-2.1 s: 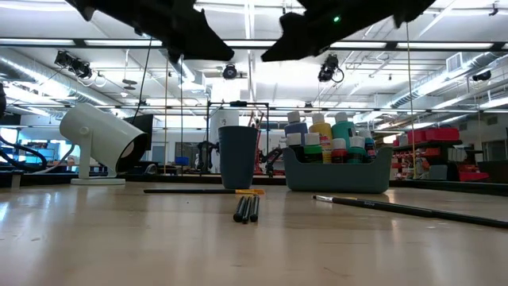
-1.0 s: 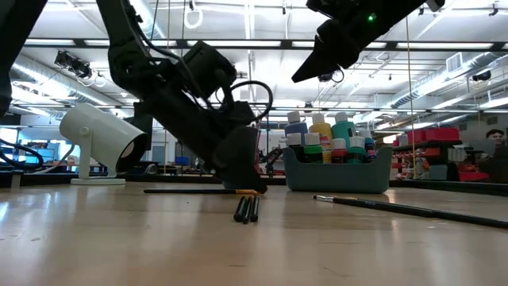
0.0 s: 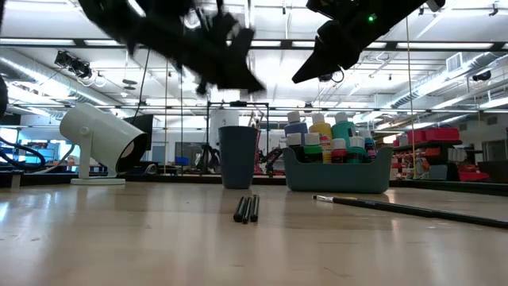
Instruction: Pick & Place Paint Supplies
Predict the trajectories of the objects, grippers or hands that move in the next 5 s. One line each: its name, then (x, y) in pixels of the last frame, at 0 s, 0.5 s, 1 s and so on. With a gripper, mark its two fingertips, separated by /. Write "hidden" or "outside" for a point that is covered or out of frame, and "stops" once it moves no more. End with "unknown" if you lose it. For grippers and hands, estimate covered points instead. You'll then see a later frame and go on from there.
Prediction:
black paintbrush with orange head: (214, 82) (231, 55) (237, 94) (244, 127) (246, 144) (245, 150) stops
black brush with silver ferrule: (375, 206) (375, 206) (375, 206) (375, 206) (375, 206) (375, 206) (375, 206) (375, 206) (379, 208) (384, 210) (389, 211)
robot's left gripper: (265, 89)/(265, 88) (255, 23)/(255, 22) (260, 63)/(260, 63) (268, 94)/(270, 94) (264, 90)/(266, 89) (268, 43)/(270, 43) (272, 58)/(274, 57) (271, 62)/(272, 61) stops
robot's right gripper: (294, 80)/(296, 78) (294, 80)/(296, 78) (293, 80)/(295, 79) (291, 78)/(292, 77) (290, 76)/(291, 77) (296, 78)/(295, 84) (326, 89)/(323, 98) (319, 146)/(319, 150) (314, 197)/(316, 197) (313, 180)/(314, 181) (368, 190)/(364, 190)

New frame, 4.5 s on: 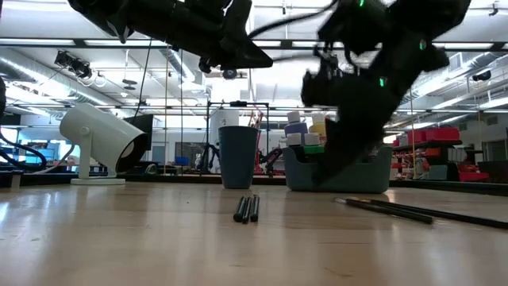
long black paintbrush with gold tip: (430, 212) (430, 212) (430, 212) (431, 212) (433, 213) (433, 213) (433, 213) (433, 213) (433, 211) (432, 209) (417, 195)
thin black paintbrush: hidden hidden hidden hidden hidden (448, 211) (456, 210) (465, 209) (473, 208) (481, 207) (488, 206)
robot's right gripper: (313, 180)/(314, 181) (368, 190)/(364, 190) (345, 185)/(347, 186) (349, 201)/(350, 200) (347, 201)/(347, 201) (333, 164)/(333, 164) (353, 171)/(348, 170) (356, 176)/(355, 178) (358, 188)/(358, 190) (359, 205)/(359, 205) (330, 173)/(330, 174)

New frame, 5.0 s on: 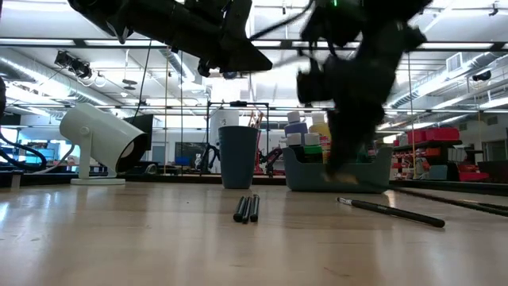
long black paintbrush with gold tip: (417, 195) (311, 101) (244, 68) (237, 114) (233, 149) stops
thin black paintbrush: (488, 206) (497, 204) (502, 203) hidden hidden hidden hidden hidden hidden hidden hidden
robot's left gripper: (270, 66)/(271, 66) (233, 35)/(234, 35) (205, 12)/(206, 12) (204, 24)/(205, 24) (213, 33)/(214, 33) (217, 39)/(218, 38) (217, 40)/(218, 39) (217, 40)/(218, 40) (217, 40)/(218, 39) (218, 40)/(219, 40) (221, 40)/(222, 39)
robot's right gripper: (330, 173)/(330, 174) (271, 58)/(271, 58) (242, 20)/(242, 20) (232, 88)/(232, 87) (230, 99)/(234, 98) (271, 68)/(274, 71) (497, 83)/(473, 89) outside outside outside outside

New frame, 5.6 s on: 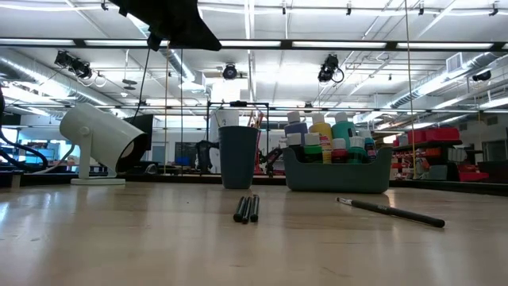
thin black paintbrush: hidden hidden (434, 184) (339, 113) (287, 43) (271, 16) (259, 16) (252, 18) (250, 22) (247, 22) (245, 22)
robot's left gripper: (220, 47)/(220, 46) (220, 47)/(221, 47) (221, 47)/(222, 46) (224, 61)/(224, 60) (224, 76)/(225, 77) (253, 60)/(257, 58) (253, 61)/(257, 60) (252, 62)/(253, 62) (240, 65)/(240, 65) (236, 53)/(236, 54) (244, 42)/(244, 42)
robot's right gripper: outside outside (421, 169)/(420, 169) (323, 110)/(322, 110) outside outside outside outside outside outside (286, 26)/(286, 29)

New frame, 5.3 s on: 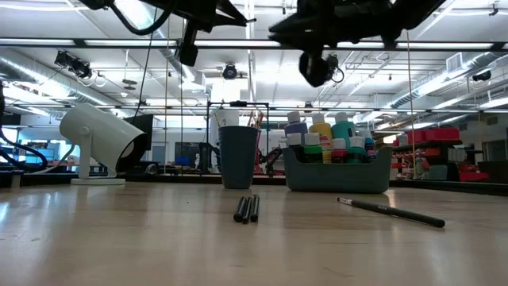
thin black paintbrush: (243, 21) (245, 23) (247, 21) (250, 16) (252, 14) (255, 33) (258, 62) (255, 98) (251, 139) (250, 149) (250, 149)
robot's left gripper: (247, 22)/(247, 23) (245, 25)/(244, 25) (250, 21)/(250, 21) (251, 19)/(251, 20) (255, 18)/(254, 19) (255, 17)/(254, 20) (231, 29)/(232, 36) (239, 38)/(243, 40) (235, 47)/(239, 49) (248, 59)/(251, 57) (240, 84)/(243, 78)
robot's right gripper: (271, 31)/(271, 37) (260, 9)/(259, 16) (256, 19)/(255, 41) (252, 3)/(249, 27) (252, 6)/(249, 21) (251, 20)/(250, 22) (252, 44)/(252, 45) (250, 79)/(251, 79) (249, 104)/(251, 104) (251, 69)/(255, 70) (270, 62)/(270, 66)

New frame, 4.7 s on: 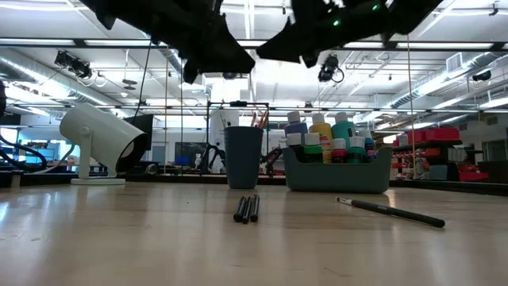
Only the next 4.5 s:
black brush with silver ferrule: (391, 211) (391, 211) (391, 211) (391, 211) (391, 211) (383, 211) (383, 209) (393, 206) (383, 199) (307, 105)
robot's left gripper: (251, 69)/(254, 64) (237, 84)/(241, 79) (236, 84)/(240, 80) (235, 87)/(240, 82) (235, 89)/(240, 85) (235, 89)/(240, 85) (235, 89)/(240, 85) (235, 89)/(239, 85) (235, 89)/(239, 85) (228, 48)/(230, 45)
robot's right gripper: (257, 52)/(260, 55) (289, 83)/(289, 88) (333, 126)/(333, 134) (317, 95)/(318, 104) (354, 164)/(355, 167) (343, 197)/(345, 199) (330, 187)/(333, 191) (320, 197)/(323, 199) (319, 196)/(319, 196) (273, 79)/(273, 79)

